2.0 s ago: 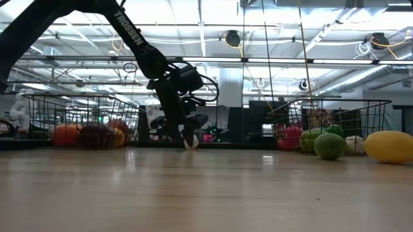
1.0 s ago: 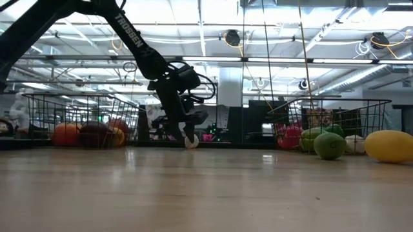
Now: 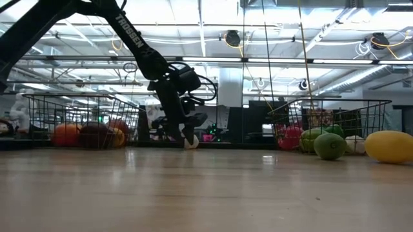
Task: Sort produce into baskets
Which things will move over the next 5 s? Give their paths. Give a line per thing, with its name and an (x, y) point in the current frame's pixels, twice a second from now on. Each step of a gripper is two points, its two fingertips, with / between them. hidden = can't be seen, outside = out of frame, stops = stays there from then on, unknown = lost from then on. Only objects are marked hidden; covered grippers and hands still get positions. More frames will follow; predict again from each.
white garlic bulb: (191, 142) (191, 142) (192, 142) (196, 142) (202, 142) (206, 143) (218, 143) stops
robot's left gripper: (182, 143)/(191, 143) (183, 144)/(188, 144) (185, 144)/(187, 144) (188, 142)/(188, 142) (199, 115)/(199, 115) (188, 137)/(188, 137) (199, 146)/(199, 146) (188, 118)/(189, 118) (138, 69)/(138, 69) (130, 53)/(130, 53) (133, 49)/(133, 49)
robot's right gripper: outside outside outside outside outside outside outside (250, 30)/(257, 26) (218, 82)/(222, 78) (220, 124)/(220, 117) (220, 135)/(219, 128)

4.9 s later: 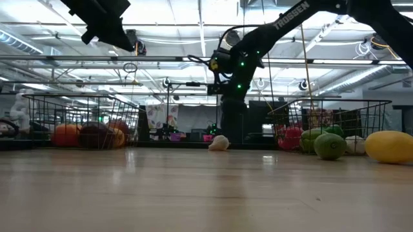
white garlic bulb: (219, 143) (219, 143) (218, 143) (218, 143) (218, 143) (222, 140) (239, 120) (264, 87) (289, 85) (304, 103) (302, 115)
robot's left gripper: (132, 50)/(132, 50) (136, 45)/(136, 45) (136, 45)/(136, 45) (136, 45)/(137, 45) (137, 45)/(137, 45) (137, 45)/(137, 45) (137, 45)/(137, 45) (142, 38)/(143, 37) (142, 34)/(143, 34) (146, 42)/(146, 38) (150, 48)/(150, 45)
robot's right gripper: (222, 133)/(221, 127) (222, 146)/(220, 139) (220, 147)/(218, 140) (222, 147)/(220, 142) (221, 143)/(219, 138) (222, 142)/(220, 138) (238, 122)/(237, 120) (266, 77)/(268, 76) (295, 80)/(298, 78) (304, 100)/(307, 96) (300, 114)/(305, 110)

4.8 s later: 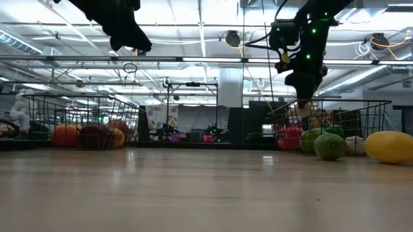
white garlic bulb: (303, 110) (300, 124) (297, 136) stops
round green fruit: (330, 146) (330, 146) (330, 146) (330, 146) (330, 146) (329, 146) (327, 147) (313, 140) (260, 100) (217, 55) (192, 42)
robot's left gripper: (149, 50)/(149, 46) (150, 49)/(150, 45) (150, 49)/(150, 45) (150, 48)/(150, 44) (151, 47)/(152, 43) (153, 45)/(154, 41) (155, 43)/(156, 39) (154, 43)/(155, 39) (155, 32)/(152, 26) (155, 6)/outside (178, 46)/(165, 36)
robot's right gripper: (301, 107)/(304, 104) (307, 122)/(311, 118) (297, 109)/(306, 103) (284, 40)/(293, 49) (320, 62)/(335, 68) (329, 128)/(353, 116) (320, 162)/(344, 150) (321, 160)/(336, 151) (258, 106)/(266, 102) (230, 65)/(227, 60) (194, 49)/(195, 49)

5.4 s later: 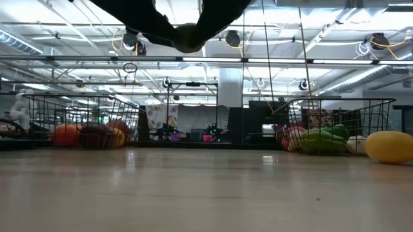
round green fruit: (188, 38) (187, 37) (186, 38) (184, 39) (166, 45) (130, 61) (109, 77) (100, 103) (96, 132) stops
robot's left gripper: (186, 45)/(180, 37) (186, 45)/(181, 39) (186, 44)/(181, 40) (186, 44)/(181, 40) (168, 50)/(164, 51) (128, 57)/(131, 63) (101, 72)/(106, 79) (94, 80)/(102, 90) (101, 71)/(110, 80) (124, 60)/(130, 62) (141, 47)/(146, 47)
robot's right gripper: (192, 47)/(193, 48) (190, 46)/(191, 47) (190, 46)/(191, 47) (191, 48)/(197, 49) (201, 53)/(209, 48) (228, 57)/(234, 50) (235, 59)/(240, 51) (234, 59)/(240, 51) (255, 57)/(261, 49) (319, 68)/(340, 63) (392, 143)/outside

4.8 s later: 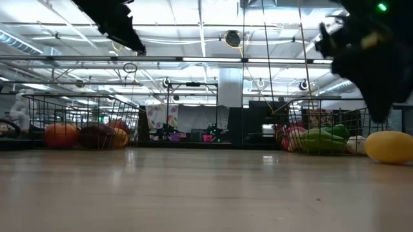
yellow mango: (390, 147) (380, 148) (374, 148) (370, 144) (365, 140) (249, 53) (166, 20) (132, 68) (102, 94) (71, 121) (71, 121)
robot's left gripper: (137, 51)/(142, 51) (142, 48)/(146, 46) (141, 50)/(144, 48) (141, 50)/(145, 47) (141, 50)/(145, 47) (135, 26)/(133, 16) outside outside outside outside outside
robot's right gripper: (380, 118)/(400, 99) (381, 169)/(403, 147) (375, 164)/(396, 142) (376, 166)/(395, 148) (378, 158)/(387, 148) (226, 36)/(238, 35) (146, 14)/(159, 22) (121, 65)/(132, 75) (104, 74)/(121, 87) (132, 67)/(150, 78) (244, 31)/(254, 34)

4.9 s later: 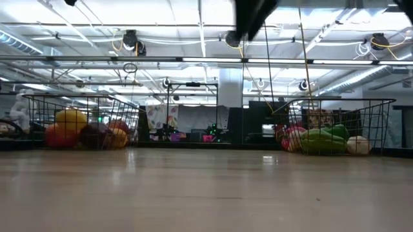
robot's right gripper: (234, 44)/(244, 45) (326, 31)/(328, 39) outside outside outside outside outside outside (399, 112)/(391, 95) outside/(412, 132) outside

